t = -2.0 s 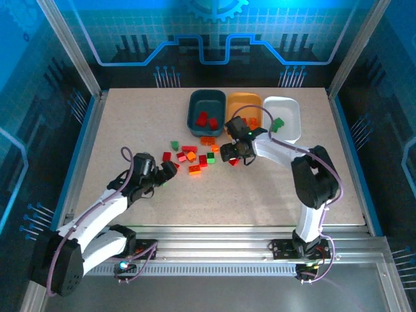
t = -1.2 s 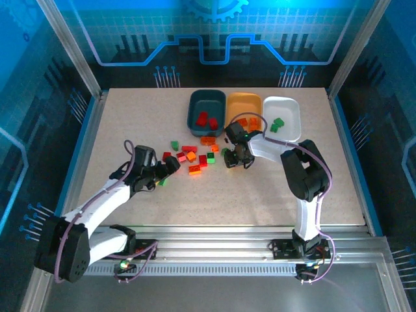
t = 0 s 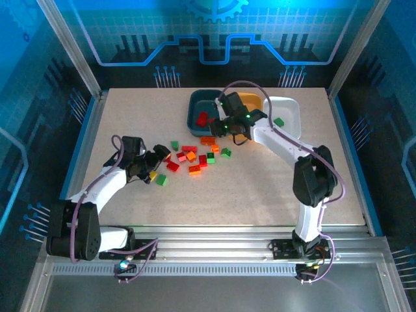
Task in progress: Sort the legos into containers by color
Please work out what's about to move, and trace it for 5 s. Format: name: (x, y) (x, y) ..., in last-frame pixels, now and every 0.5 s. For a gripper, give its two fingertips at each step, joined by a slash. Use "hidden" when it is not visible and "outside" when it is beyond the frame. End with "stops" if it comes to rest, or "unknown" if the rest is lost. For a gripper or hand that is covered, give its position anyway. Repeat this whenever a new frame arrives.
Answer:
green lego brick: (211, 158) (211, 158) (211, 158) (211, 158) (211, 158) (212, 159) hidden (283, 132) (289, 135) stops
robot's left gripper: (156, 172)/(168, 155) (161, 172)/(173, 155) (162, 173)/(173, 156) (160, 173)/(173, 158) (168, 177)/(184, 166) (167, 177)/(183, 166) (189, 182)/(207, 175) (202, 178)/(221, 173) (172, 165)/(189, 154) (162, 175)/(179, 163) (163, 175)/(179, 163)
robot's right gripper: (214, 129)/(221, 127) (200, 115)/(206, 114) (198, 118)/(209, 116) (206, 137)/(218, 134) (204, 155)/(217, 154) (209, 157)/(216, 156) (251, 126)/(258, 127) (277, 124)/(289, 128) (224, 142)/(242, 140) (220, 151)/(235, 152) (226, 151)/(234, 151)

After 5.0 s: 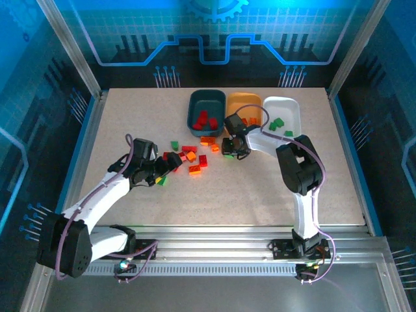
green lego brick: (229, 154) hidden hidden hidden hidden hidden hidden (279, 136) stops
robot's left gripper: (163, 175)/(179, 163) (161, 176)/(178, 164) (158, 177)/(177, 171) (153, 177)/(173, 173) (157, 179)/(170, 177) (163, 180)/(170, 179) (183, 163)/(190, 163) (254, 134)/(259, 133) (274, 131)/(279, 131) (269, 126)/(283, 124) (218, 112)/(234, 107)
robot's right gripper: (226, 151)/(234, 151) (237, 137)/(244, 137) (279, 122)/(288, 126) (277, 131)/(291, 137) (271, 142)/(286, 148) (271, 142)/(286, 148) (273, 144)/(287, 150) (287, 151)/(300, 160) (289, 151)/(300, 161) (288, 149)/(300, 159) (281, 150)/(294, 158)

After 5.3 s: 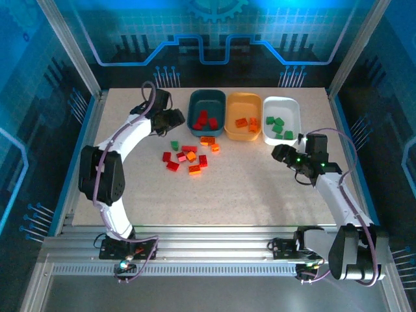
green lego brick: (175, 146) (175, 146) (175, 146) hidden hidden hidden hidden (273, 131) stops
robot's left gripper: (167, 128)/(180, 120) (164, 141)/(177, 137) (168, 146)/(180, 142) (170, 148)/(177, 146) (180, 134)/(186, 133) (262, 119)/(268, 119) (275, 127)/(279, 126) (266, 120)/(280, 119) (165, 130)/(180, 116) (144, 170)/(158, 153) (147, 173)/(161, 157)
robot's right gripper: (275, 152)/(288, 159) (274, 152)/(287, 159) (274, 152)/(287, 160) (274, 153)/(287, 160) (275, 153)/(289, 160) (286, 148)/(299, 157) (286, 150)/(299, 159) (285, 150)/(298, 158) (223, 156)/(239, 155) (199, 165)/(213, 161) (200, 160)/(209, 158)

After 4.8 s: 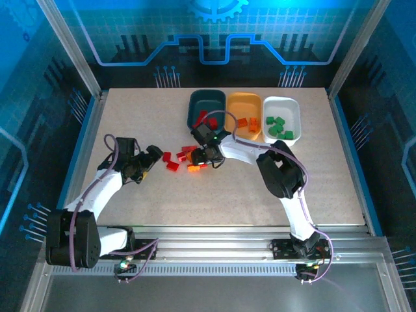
red lego brick: (203, 161) hidden hidden hidden (198, 107) stops
small orange lego brick: hidden hidden (214, 148) hidden hidden hidden hidden hidden (233, 111) stops
robot's left gripper: (146, 172)/(160, 155) (151, 182)/(164, 165) (157, 185)/(169, 168) (158, 185)/(170, 169) (167, 183)/(181, 168) (166, 182)/(180, 167) (173, 171)/(189, 159) (183, 171)/(200, 160) (160, 161)/(175, 148) (148, 179)/(160, 163) (151, 177)/(163, 161)
robot's right gripper: (197, 161)/(210, 159) (206, 159)/(213, 158) (206, 108)/(214, 108) (209, 116)/(222, 115) (206, 150)/(221, 147) (209, 150)/(218, 149) (225, 131)/(233, 131) (243, 119)/(255, 120) (206, 137)/(223, 134) (191, 176)/(205, 165) (196, 167)/(201, 163)

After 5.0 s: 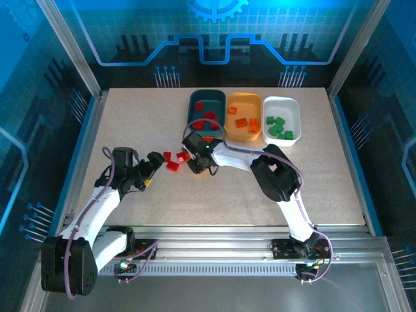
robot's left gripper: (151, 177)/(163, 161) (180, 175)/(195, 163) (188, 170)/(205, 163) (190, 159)/(202, 155) (187, 157)/(200, 155) (191, 156)/(198, 155) (194, 165)/(200, 165) (229, 139)/(236, 140) (245, 132)/(252, 133) (235, 124)/(254, 125) (209, 146)/(231, 145)
robot's right gripper: (195, 167)/(201, 163) (241, 127)/(247, 126) (237, 112)/(249, 112) (247, 144)/(261, 145) (256, 153)/(271, 153) (256, 155)/(270, 157) (257, 152)/(269, 155) (261, 152)/(272, 158) (264, 155)/(274, 161) (265, 154)/(276, 160) (268, 153)/(282, 159)

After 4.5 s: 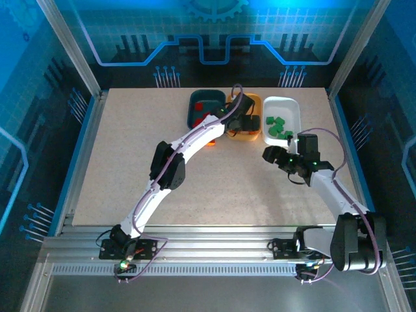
small orange lego brick: (251, 133) (251, 133) (251, 133) (251, 133) (251, 133) (251, 133) (250, 133) (246, 137) stops
long orange lego brick: (207, 141) hidden hidden hidden hidden hidden hidden (237, 130) stops
robot's left gripper: (235, 124)/(254, 125) (209, 146)/(230, 146) (197, 147)/(217, 146) (198, 144)/(218, 143) (200, 141)/(214, 142) (204, 148)/(217, 150) (238, 116)/(251, 117) (231, 120)/(250, 121) (211, 113)/(232, 112) (154, 160)/(170, 153) (150, 157)/(164, 149)
robot's right gripper: (265, 154)/(276, 160) (268, 152)/(282, 159) (268, 153)/(283, 160) (268, 155)/(282, 162) (267, 156)/(281, 163) (268, 155)/(281, 162) (271, 155)/(286, 162) (270, 157)/(285, 164) (270, 156)/(284, 163) (242, 150)/(255, 153) (240, 143)/(252, 147)

